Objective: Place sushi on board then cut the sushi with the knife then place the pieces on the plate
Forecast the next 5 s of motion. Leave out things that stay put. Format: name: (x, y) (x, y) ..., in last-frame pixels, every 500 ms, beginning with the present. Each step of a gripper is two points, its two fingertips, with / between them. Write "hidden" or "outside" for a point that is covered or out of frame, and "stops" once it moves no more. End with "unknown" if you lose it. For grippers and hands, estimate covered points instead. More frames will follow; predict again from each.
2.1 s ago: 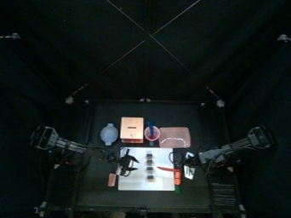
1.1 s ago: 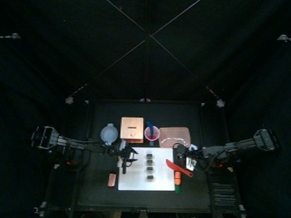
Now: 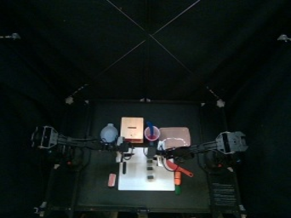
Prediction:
dark green sushi piece: (150, 156) hidden hidden hidden hidden hidden hidden (165, 138) stops
right gripper: (151, 153)/(151, 160) (149, 153)/(150, 160) (149, 154)/(150, 159) (162, 145)/(161, 149) (165, 138)/(164, 142) (165, 135)/(163, 141) (159, 146)/(158, 152) (151, 159)/(152, 166) (149, 160)/(150, 165) (155, 154)/(155, 158) (163, 145)/(163, 149)

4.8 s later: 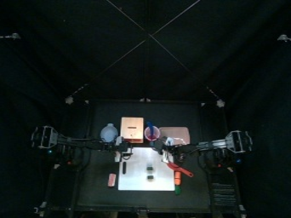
right gripper: (160, 148)/(159, 153) (167, 141)/(166, 145) (173, 135)/(171, 141) (161, 152)/(161, 158) (151, 166)/(153, 172) (150, 167)/(151, 172) (150, 166)/(151, 171) (157, 159)/(157, 163) (175, 140)/(173, 145) (178, 138)/(175, 143) (168, 150)/(166, 155)

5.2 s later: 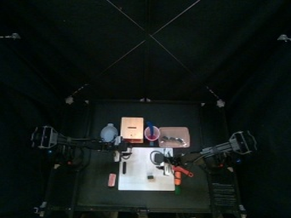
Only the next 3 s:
right gripper: (158, 162)/(156, 168) (150, 172)/(151, 178) (150, 175)/(151, 181) (150, 175)/(151, 180) (157, 161)/(157, 166) (167, 143)/(164, 149) (172, 132)/(168, 138)

